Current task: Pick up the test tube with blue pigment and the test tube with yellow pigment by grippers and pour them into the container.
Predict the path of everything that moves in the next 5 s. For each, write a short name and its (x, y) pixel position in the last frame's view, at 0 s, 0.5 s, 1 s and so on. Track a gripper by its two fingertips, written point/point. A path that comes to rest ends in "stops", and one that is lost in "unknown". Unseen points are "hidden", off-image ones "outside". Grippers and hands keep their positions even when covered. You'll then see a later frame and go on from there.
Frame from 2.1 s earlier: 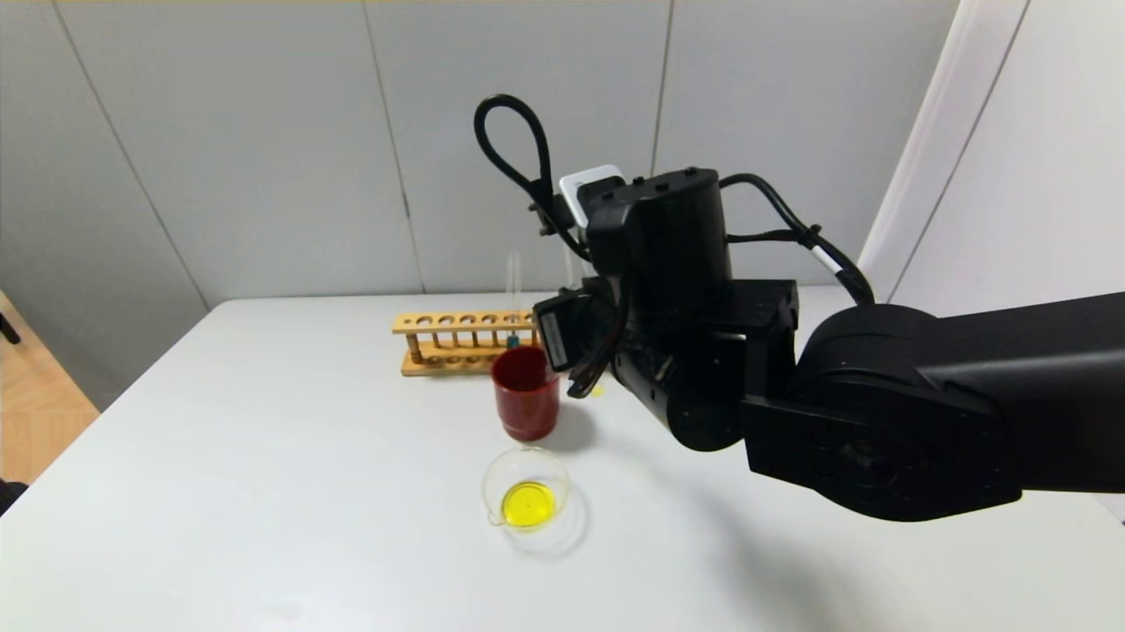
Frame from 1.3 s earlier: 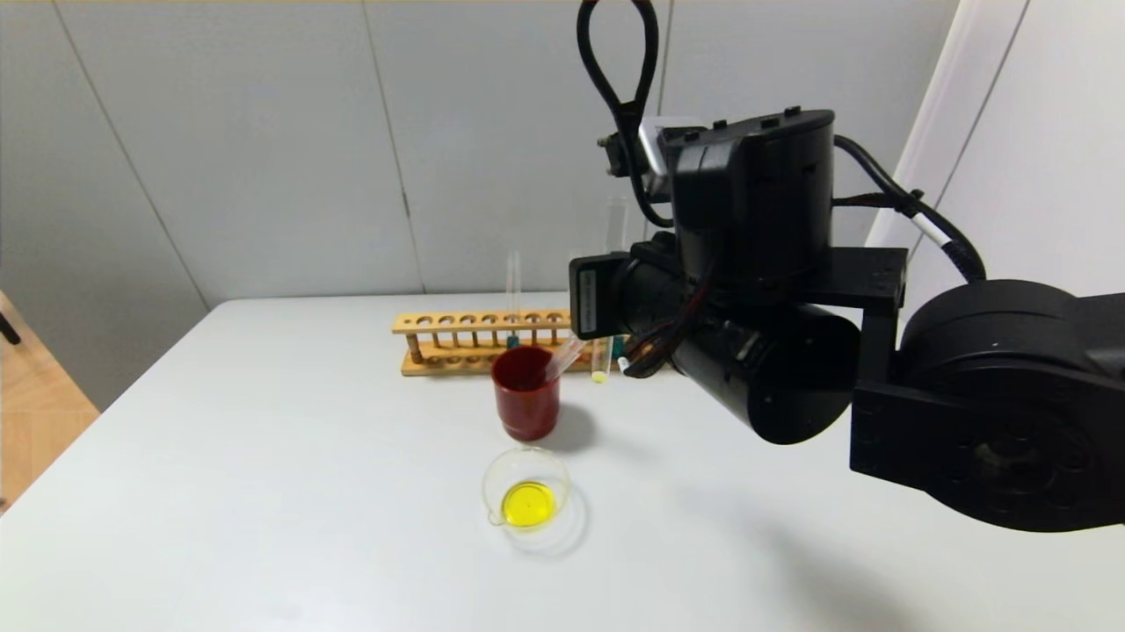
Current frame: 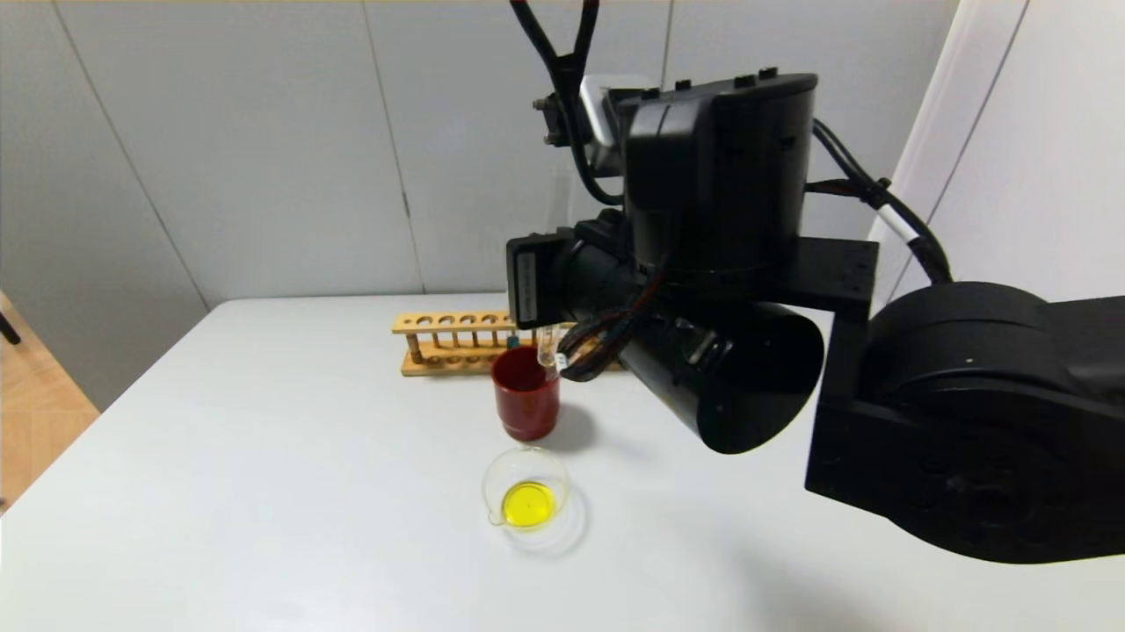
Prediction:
test tube with yellow pigment residue: (554, 269) (524, 275) (516, 287) (509, 299) (503, 314) (503, 330) hidden hidden hidden hidden hidden
black robot gripper: (538, 267)/(568, 265) (508, 275)/(535, 272) (501, 288)/(526, 284) (495, 301)/(520, 296) (489, 317)/(513, 312) (489, 337)/(513, 330) (489, 353)/(514, 346) (494, 364)/(518, 357) (498, 375)/(523, 367) (500, 381)/(524, 372) (492, 387)/(534, 373)

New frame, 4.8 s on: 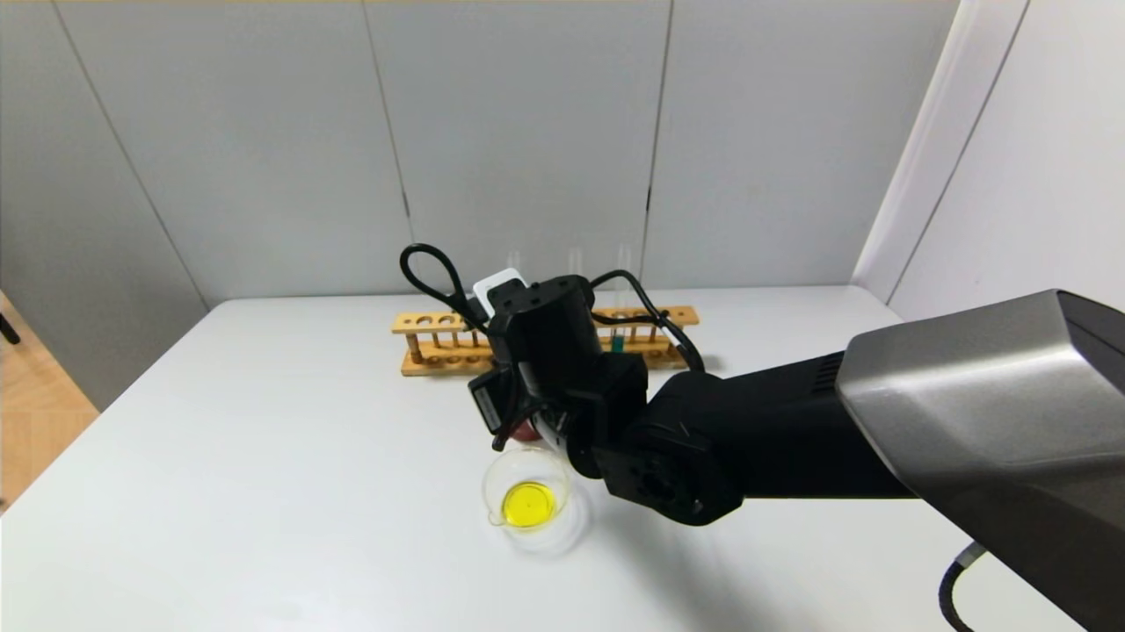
black robot gripper: (501, 384)/(526, 376) (479, 381)/(540, 362) (464, 328)/(538, 309) (491, 254)/(566, 244) (575, 237)/(647, 232) (663, 227)/(733, 228) (750, 235)/(818, 238) (781, 244)/(849, 249) (813, 254)/(880, 259) (783, 235)/(850, 240) (720, 228)/(785, 232)

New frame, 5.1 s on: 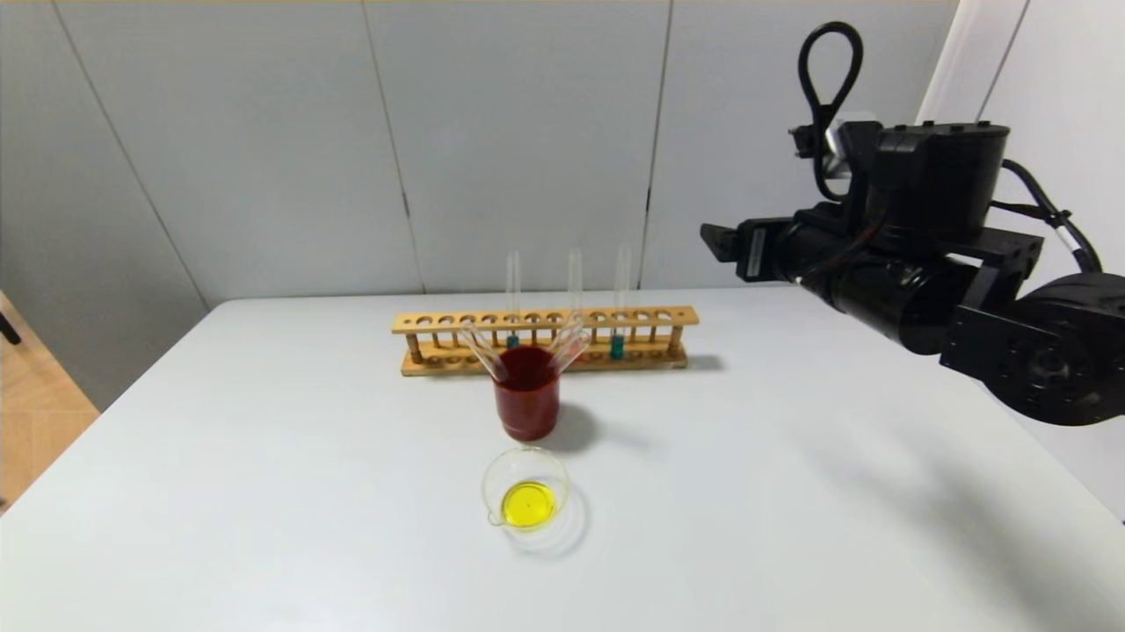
test tube with blue pigment: (621, 304) (621, 304) (621, 304) (621, 304) (621, 304) (621, 304) (621, 304) (621, 303) (622, 301) (622, 296) (628, 280)
black robot gripper: (700, 232)/(765, 235) (642, 247)/(703, 245) (613, 262)/(670, 258) (606, 267)/(660, 264) (600, 273)/(653, 269) (594, 279)/(647, 276) (593, 282)/(645, 278) (595, 285)/(642, 280) (608, 288)/(633, 286) (613, 287)/(630, 285) (621, 270)/(637, 269)

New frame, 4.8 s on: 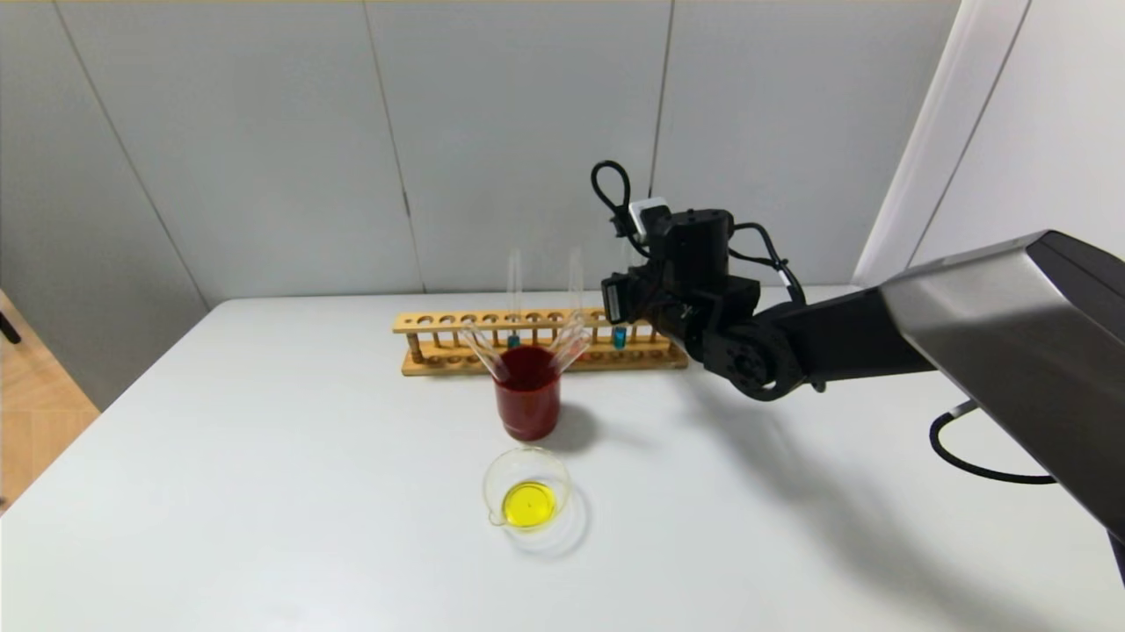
test tube with blue pigment: (622, 291) (636, 262) (645, 232) (670, 211) (694, 190) (751, 179) (802, 191) (805, 212) (752, 258) (702, 315) (672, 355)
black robot gripper: (615, 283)/(631, 281) (628, 252)/(645, 250) (636, 223)/(654, 221) (662, 198)/(680, 198) (687, 174)/(707, 176) (741, 153)/(767, 158) (787, 162)/(819, 165) (791, 182)/(822, 177) (737, 232)/(766, 221) (680, 295)/(706, 279) (641, 334)/(666, 316)

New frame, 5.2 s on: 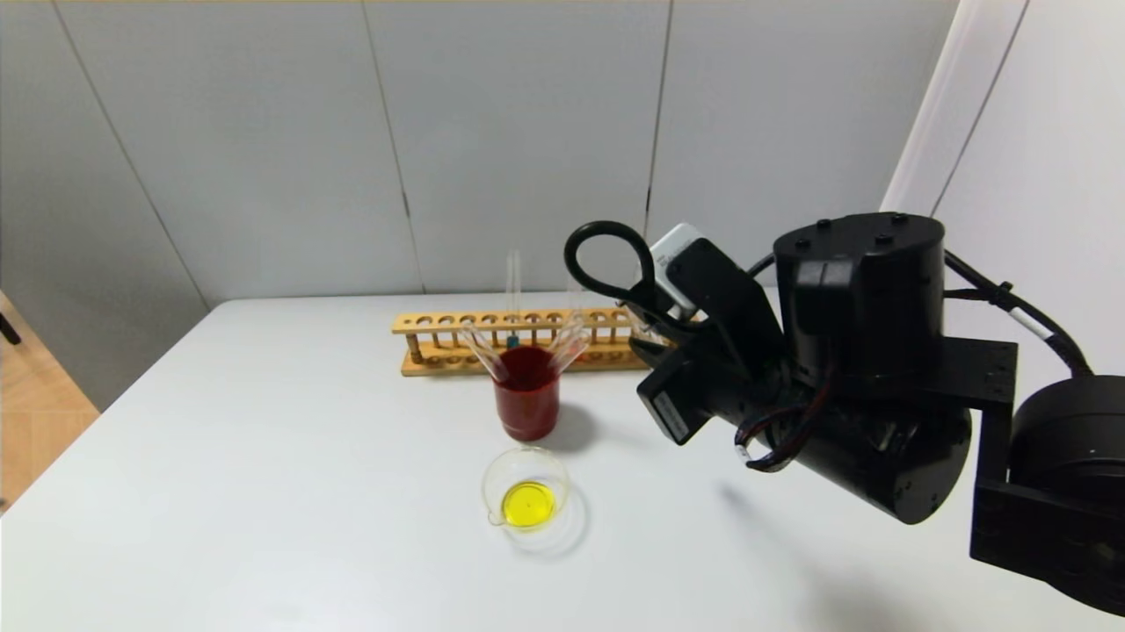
test tube with blue pigment: (664, 369) (641, 393) hidden hidden hidden hidden hidden hidden (606, 421) (602, 418) (599, 415)
black robot gripper: (629, 344)/(654, 327) (614, 372)/(634, 355) (612, 397)/(628, 378) (611, 421)/(622, 400) (610, 446)/(617, 423) (604, 443)/(608, 419) (600, 440)/(601, 416) (597, 438)/(595, 414) (594, 435)/(589, 413) stops

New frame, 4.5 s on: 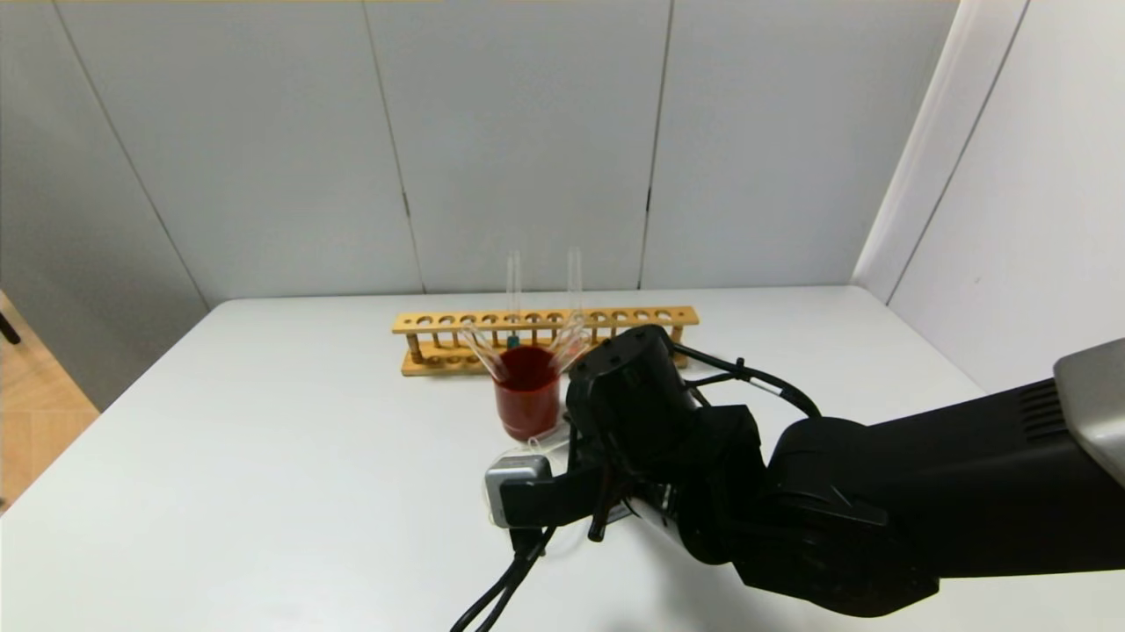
test tube with blue pigment: (601, 418) (599, 415) (597, 413) (594, 411) (592, 411) (599, 410) (590, 398) (585, 397) (580, 398) stops
black robot gripper: (592, 434)/(584, 411) (592, 430)/(582, 410) (592, 427)/(581, 408) (590, 425)/(578, 407) (588, 425)/(576, 407) (595, 424)/(581, 407) (588, 414)/(572, 396) (583, 414)/(566, 396) (578, 416)/(561, 398) stops

